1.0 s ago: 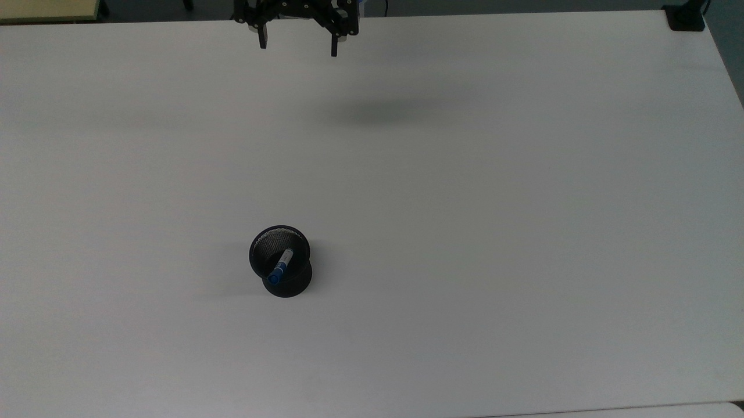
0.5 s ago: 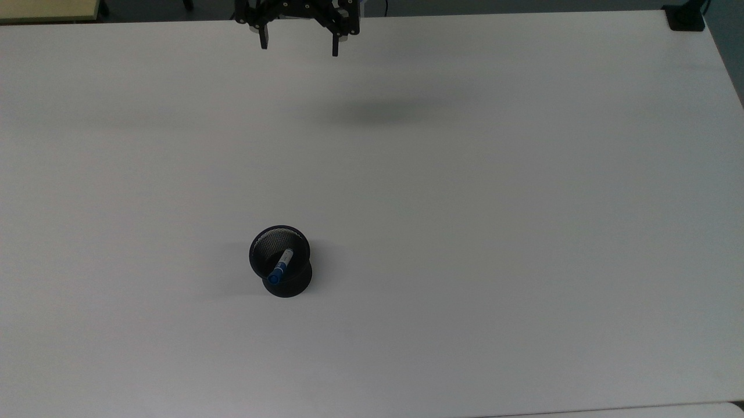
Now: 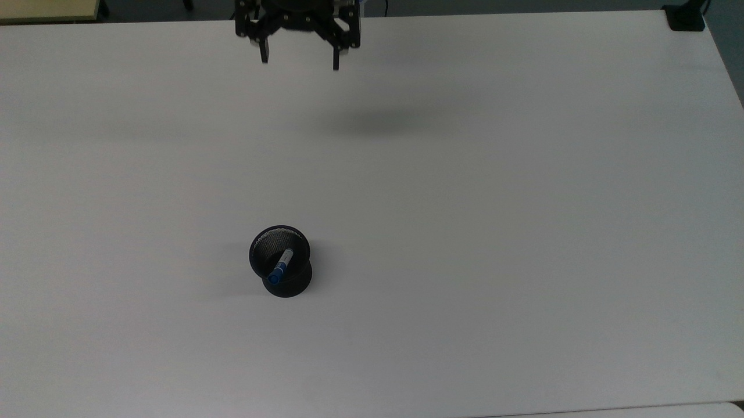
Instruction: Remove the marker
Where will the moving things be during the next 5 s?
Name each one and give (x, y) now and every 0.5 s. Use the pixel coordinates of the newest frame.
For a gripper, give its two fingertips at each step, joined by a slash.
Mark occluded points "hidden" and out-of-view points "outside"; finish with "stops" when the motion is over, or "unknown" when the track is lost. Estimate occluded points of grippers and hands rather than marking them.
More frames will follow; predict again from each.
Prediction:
blue and white marker: (281, 265) (281, 265) (281, 265) (281, 265) (281, 264) (270, 253) (256, 227) (325, 200) (374, 195) (390, 215) (393, 218)
gripper: (269, 59)/(334, 65) (268, 155)/(331, 163) (247, 231)/(308, 241) (247, 263)/(294, 273) (264, 280)/(284, 284) (263, 283)/(274, 285) (227, 235)/(241, 239) (311, 217)/(324, 220) (368, 223)/(380, 224) (387, 230)/(405, 231) (340, 190)/(399, 198)

